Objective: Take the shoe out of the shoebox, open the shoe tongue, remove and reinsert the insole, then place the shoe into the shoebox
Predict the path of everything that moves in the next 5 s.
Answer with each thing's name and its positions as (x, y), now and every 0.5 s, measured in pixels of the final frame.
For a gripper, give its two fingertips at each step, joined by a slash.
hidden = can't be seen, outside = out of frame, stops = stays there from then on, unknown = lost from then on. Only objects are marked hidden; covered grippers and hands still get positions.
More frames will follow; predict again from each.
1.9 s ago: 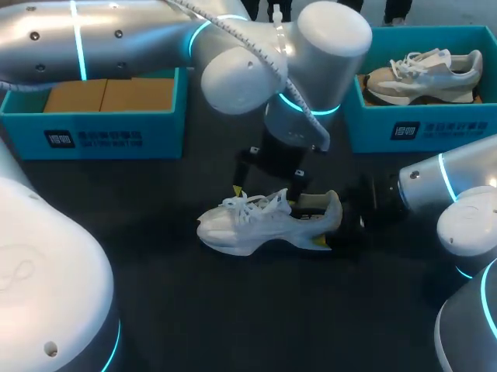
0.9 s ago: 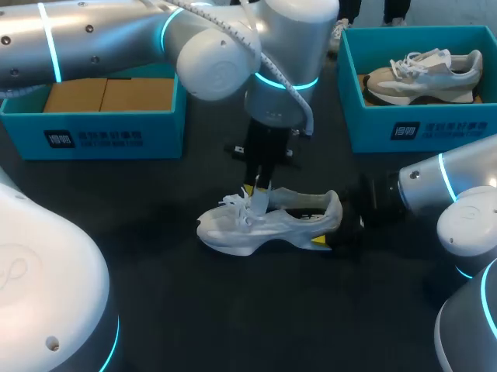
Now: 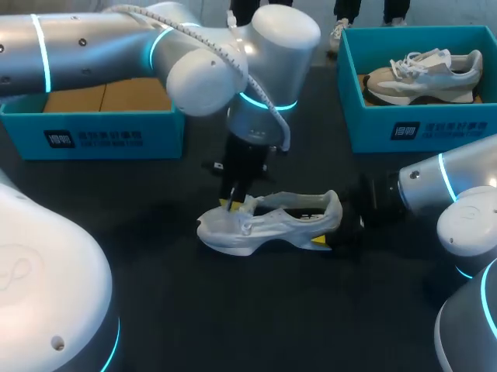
robot's left gripper: (227, 206)/(228, 206) (207, 202)/(237, 207) (198, 198)/(239, 204) (199, 192)/(241, 197) (215, 174)/(253, 190) (230, 157)/(256, 184) (245, 154)/(256, 180) (253, 166)/(254, 168) (255, 168)/(255, 168) (278, 183)/(278, 183) (297, 200)/(297, 201)

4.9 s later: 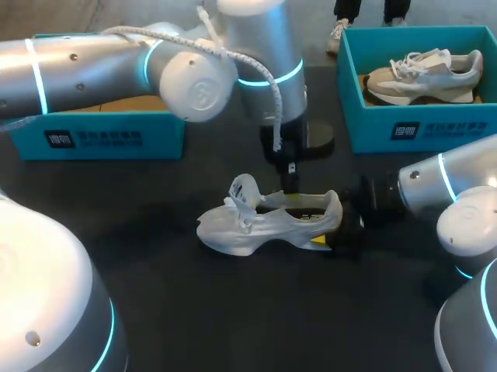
robot's left gripper: (294, 197)/(294, 198) (299, 207)/(299, 207) (298, 214)/(298, 214) (299, 220)/(299, 221) (297, 226)/(297, 226) (296, 226)/(295, 232) (294, 228)/(292, 236) (294, 231)/(294, 231) (293, 230)/(292, 231) (291, 226)/(291, 227) (289, 219)/(289, 220)

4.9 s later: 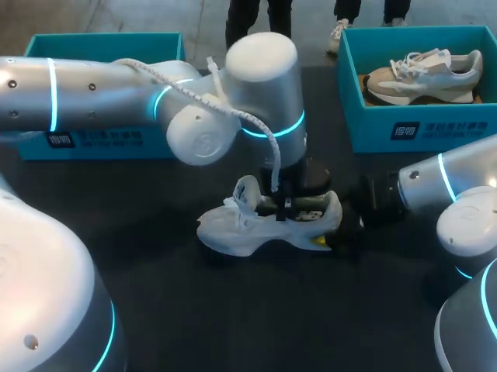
blue and black insole: (272, 222) (272, 219) (272, 218) (273, 214) (274, 212) stops
robot's left gripper: (290, 220)/(290, 221) (285, 215)/(285, 215) (282, 210)/(282, 211) (281, 204)/(281, 205) (287, 203)/(287, 203) (295, 200)/(293, 206) (295, 197)/(291, 210) (293, 204)/(290, 213) (295, 210)/(295, 211) (295, 208)/(295, 208) (293, 199)/(293, 200)

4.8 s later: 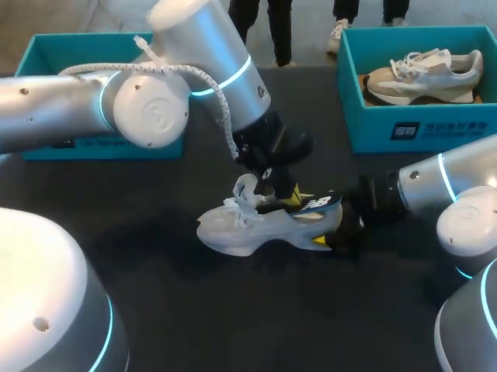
robot's left gripper: (296, 202)/(295, 203) (290, 199)/(290, 199) (286, 200)/(286, 200) (285, 203)/(285, 204) (284, 201)/(284, 205) (288, 204)/(286, 216) (300, 212)/(299, 224) (307, 208)/(306, 220) (304, 204)/(304, 216) (305, 206)/(305, 213) (312, 208)/(312, 209)

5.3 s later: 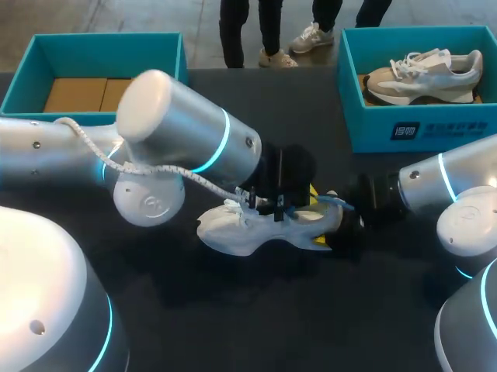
blue and black insole: (289, 211) (303, 199) (315, 185) (334, 165) (341, 157) (342, 156) (342, 153) (334, 158) (324, 165) (313, 172) (299, 149)
robot's left gripper: (315, 199)/(315, 201) (326, 184)/(326, 186) (333, 167)/(333, 169) (346, 145)/(346, 146) (356, 136)/(356, 137) (356, 135)/(356, 137) (357, 133)/(356, 134) (350, 119)/(350, 120) (334, 124)/(334, 125) (311, 129)/(311, 129) (283, 96)/(282, 96)

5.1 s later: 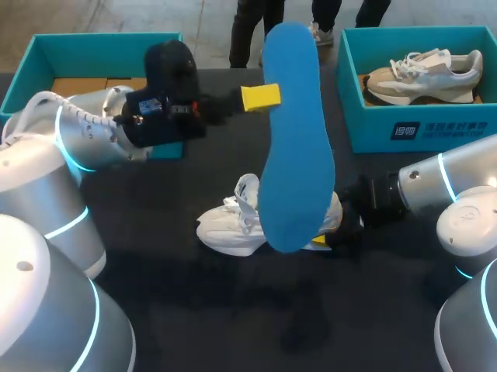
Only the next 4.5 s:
blue and black insole: (296, 145) (297, 139) (302, 130) (304, 128) stops
robot's left gripper: (280, 91)/(279, 91) (285, 86)/(284, 86) (293, 74)/(292, 73) stops
robot's right gripper: (313, 240)/(313, 212) (313, 240)/(313, 212) (313, 240)/(313, 212) (313, 240)/(313, 212) (313, 240)/(313, 212) (309, 242)/(310, 210) (317, 242)/(319, 209) (323, 231)/(328, 199) (324, 226)/(329, 196) (323, 226)/(328, 195)

